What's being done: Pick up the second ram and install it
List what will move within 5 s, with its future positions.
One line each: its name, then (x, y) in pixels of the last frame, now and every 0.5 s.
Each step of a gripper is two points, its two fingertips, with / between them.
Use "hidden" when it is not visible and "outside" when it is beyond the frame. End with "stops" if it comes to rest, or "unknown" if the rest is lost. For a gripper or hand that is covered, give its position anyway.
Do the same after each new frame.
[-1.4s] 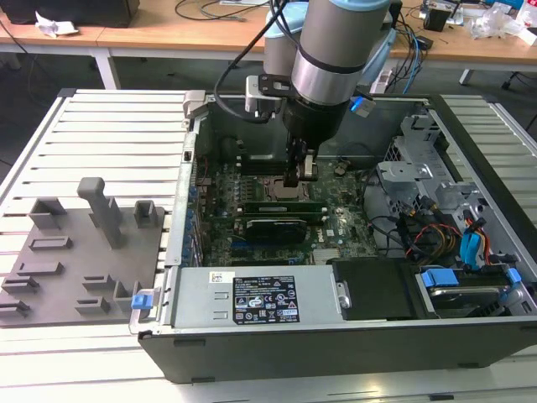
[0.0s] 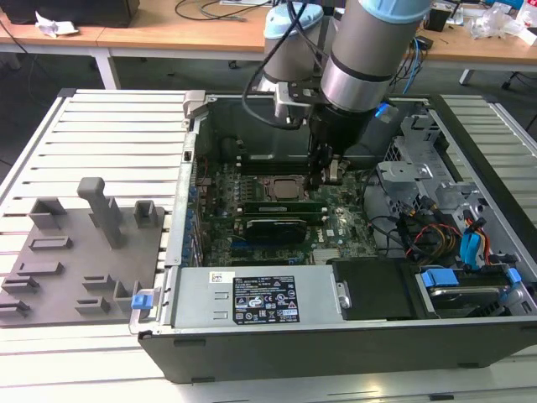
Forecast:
black robot gripper: (312, 190)/(312, 185) (316, 197)/(316, 192) (317, 202)/(317, 197) (309, 202)/(309, 197) (288, 202)/(288, 197) (270, 203)/(270, 198) (263, 204)/(263, 199) (272, 203)/(272, 198) (280, 202)/(281, 197) (283, 193)/(284, 188) (285, 187)/(286, 182)

